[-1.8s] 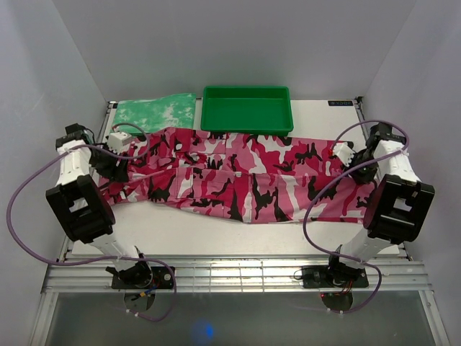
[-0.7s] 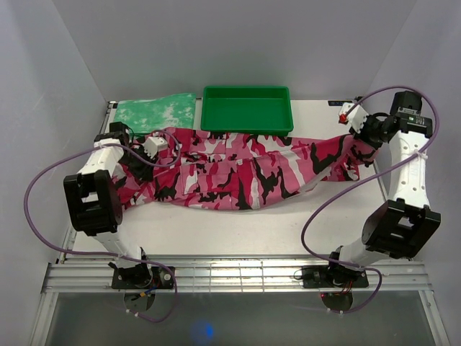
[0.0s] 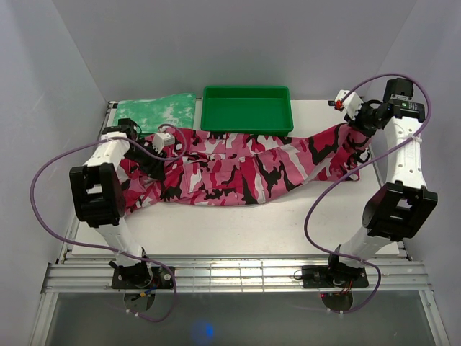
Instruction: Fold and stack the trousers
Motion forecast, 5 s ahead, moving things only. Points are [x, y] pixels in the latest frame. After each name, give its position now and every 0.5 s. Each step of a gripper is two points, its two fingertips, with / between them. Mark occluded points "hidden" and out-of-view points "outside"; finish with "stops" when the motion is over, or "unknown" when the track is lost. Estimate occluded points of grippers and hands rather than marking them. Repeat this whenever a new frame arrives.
pink camouflage trousers: [230, 168] [230, 167] [230, 166] [232, 164] [228, 164] [227, 180] [228, 187] [229, 189] [230, 190] [230, 191] [227, 200]
robot's left gripper: [163, 175]/[166, 179] [164, 165]/[164, 165] [166, 173]/[171, 178] [167, 168]/[167, 168] [154, 184]/[154, 184] [150, 208]/[153, 221] [125, 191]/[135, 195] [112, 217]/[121, 218] [97, 194]/[108, 196] [126, 174]/[136, 176] [108, 185]/[119, 187]
robot's right gripper: [353, 128]/[353, 128] [357, 116]/[357, 115] [354, 121]/[354, 121] [357, 111]/[357, 111] [371, 161]/[371, 161] [375, 204]/[379, 181] [393, 192]/[398, 169] [369, 196]/[375, 184] [359, 201]/[363, 195] [320, 160]/[324, 156] [339, 188]/[342, 184]

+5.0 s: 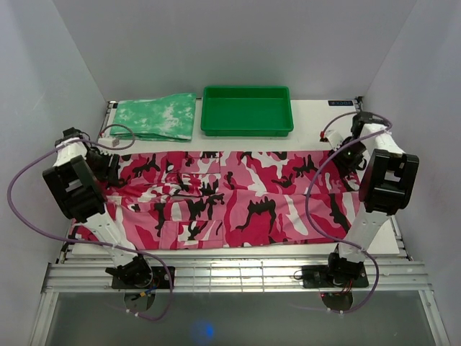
pink camouflage trousers: [227, 200] [227, 200] [227, 200] [227, 200] [227, 196] [225, 198] [226, 208] [230, 200] [229, 178] [225, 183] [223, 186]
robot's left gripper: [106, 180]/[119, 183] [101, 138]/[116, 146] [107, 148]/[120, 156] [113, 158]/[122, 166] [123, 152]/[123, 152] [112, 145]/[112, 145] [117, 220]/[117, 220] [121, 208]/[121, 208] [113, 154]/[113, 154] [110, 192]/[110, 192] [102, 192]/[116, 198]
robot's right gripper: [341, 178]/[345, 173] [339, 144]/[349, 127] [331, 158]/[337, 144] [335, 159]/[335, 157] [340, 146]/[340, 145] [363, 136]/[363, 136] [352, 231]/[352, 231] [356, 197]/[356, 197] [361, 160]/[361, 160] [358, 200]/[358, 200] [361, 199]/[368, 184]

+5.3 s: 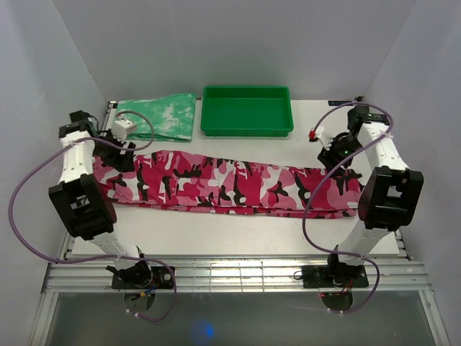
pink camouflage trousers: [222, 186] [219, 187] [215, 192] [215, 192] [215, 192] [215, 193] [215, 193] [216, 193] [223, 194] [233, 196] [234, 196]
robot's left gripper: [123, 160]/[135, 169] [174, 199]/[179, 205] [172, 199]/[179, 212] [192, 166]/[201, 178] [195, 178]/[203, 190] [200, 177]/[209, 189] [187, 187]/[195, 201] [149, 179]/[162, 190] [103, 184]/[121, 188] [89, 207]/[108, 206] [100, 212]/[115, 209]
robot's right gripper: [330, 176]/[335, 165] [322, 207]/[327, 199] [341, 179]/[351, 169] [349, 189]/[365, 188] [344, 204]/[350, 206] [339, 209]/[340, 209] [334, 221]/[346, 226] [336, 223]/[354, 231] [353, 223]/[373, 231] [363, 221]/[384, 226] [364, 220]/[386, 225]

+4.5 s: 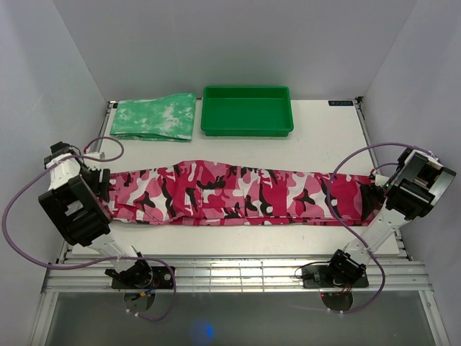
robot's left gripper: [90, 201]/[109, 200] [98, 213]/[114, 210] [104, 210]/[117, 206] [99, 202]/[113, 199] [110, 200]/[115, 199] [103, 194]/[103, 194] [103, 198]/[103, 198] [94, 197]/[103, 198] [130, 172]/[143, 185] [172, 208]/[175, 217] [179, 201]/[183, 210]
robot's right gripper: [363, 221]/[384, 226] [364, 220]/[386, 225] [364, 220]/[386, 225] [365, 218]/[386, 223] [365, 218]/[386, 223] [365, 219]/[387, 223] [365, 219]/[387, 223] [365, 218]/[386, 223] [369, 204]/[390, 204] [355, 195]/[365, 184] [285, 208]/[285, 201]

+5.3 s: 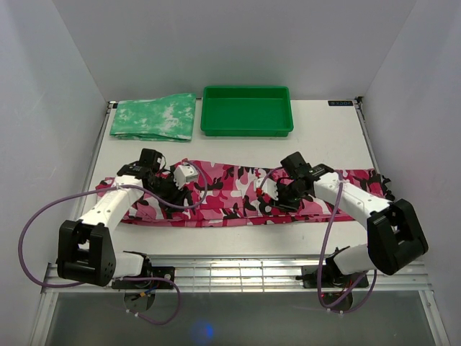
robot's left gripper: [179, 201]/[184, 210] [175, 199]/[184, 211] [173, 204]/[178, 213] [171, 211]/[174, 221] [170, 220]/[170, 220] [168, 212]/[168, 212] [170, 229]/[170, 229] [166, 217]/[166, 217] [164, 220]/[167, 226] [172, 181]/[180, 190] [166, 193]/[173, 193]
robot's right gripper: [281, 211]/[280, 205] [283, 216]/[283, 209] [284, 211]/[284, 210] [287, 210]/[287, 210] [287, 213]/[287, 212] [290, 211]/[290, 211] [289, 228]/[289, 228] [285, 212]/[285, 212] [283, 230]/[283, 224] [278, 198]/[282, 179] [345, 183]/[361, 179]

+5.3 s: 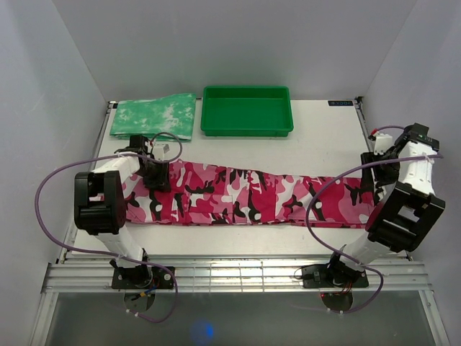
robot's left gripper: [162, 190]/[170, 190] [161, 190]/[169, 189] [159, 189]/[168, 189] [159, 189]/[168, 189] [160, 189]/[172, 189] [160, 153]/[178, 162] [161, 161]/[174, 167] [175, 164]/[177, 166] [177, 173]/[177, 173] [177, 195]/[177, 195] [174, 195]/[174, 195]
robot's right gripper: [360, 186]/[375, 185] [360, 207]/[375, 208] [363, 212]/[375, 214] [379, 214]/[379, 214] [369, 218]/[385, 221] [313, 180]/[325, 174] [295, 206]/[301, 198] [290, 180]/[300, 167] [249, 140]/[261, 127] [216, 175]/[221, 166] [216, 194]/[218, 188]

